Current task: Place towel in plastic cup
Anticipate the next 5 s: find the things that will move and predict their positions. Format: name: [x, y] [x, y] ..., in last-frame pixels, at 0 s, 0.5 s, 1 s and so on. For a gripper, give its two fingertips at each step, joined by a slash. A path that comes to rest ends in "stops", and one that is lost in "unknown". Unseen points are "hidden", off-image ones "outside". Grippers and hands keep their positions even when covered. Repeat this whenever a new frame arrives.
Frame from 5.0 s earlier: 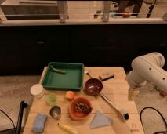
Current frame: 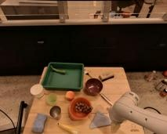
robot's right gripper: [113, 130]/[107, 109] [112, 132]/[107, 110] [111, 132]/[106, 112] outside/[106, 113] outside/[105, 114] [108, 132]/[103, 112] [105, 132]/[100, 111] [104, 130]/[98, 110] [103, 125]/[99, 112] [102, 120]/[101, 118] [103, 119]/[102, 118]

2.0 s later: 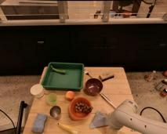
grey triangular folded towel: [100, 121] [100, 121] [99, 121] [99, 122] [99, 122] [98, 122] [98, 122] [96, 120] [94, 119] [91, 117] [89, 116]
robot's right gripper: outside/[105, 114] [108, 132]/[103, 112] [105, 132]/[100, 111] [104, 130]/[98, 110] [103, 125]/[99, 112] [102, 120]/[101, 118] [103, 119]/[102, 118] [103, 118]/[103, 117] [102, 116]/[102, 115] [100, 114]/[100, 113] [98, 112]/[97, 111]

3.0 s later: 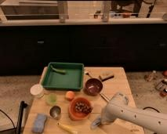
grey triangular folded towel: [98, 122] [96, 120] [94, 119] [91, 117] [89, 116] [87, 114] [84, 113] [82, 111] [79, 110] [77, 108] [75, 107]
robot's right gripper: [103, 119]/[102, 118] [103, 118]/[103, 117] [102, 116]/[102, 115] [100, 114]/[100, 113] [98, 112]/[97, 111] [94, 110]/[94, 109] [90, 108]/[90, 107] [88, 107]/[87, 106] [85, 106]/[85, 105] [83, 105]/[82, 104] [80, 104]/[80, 103]

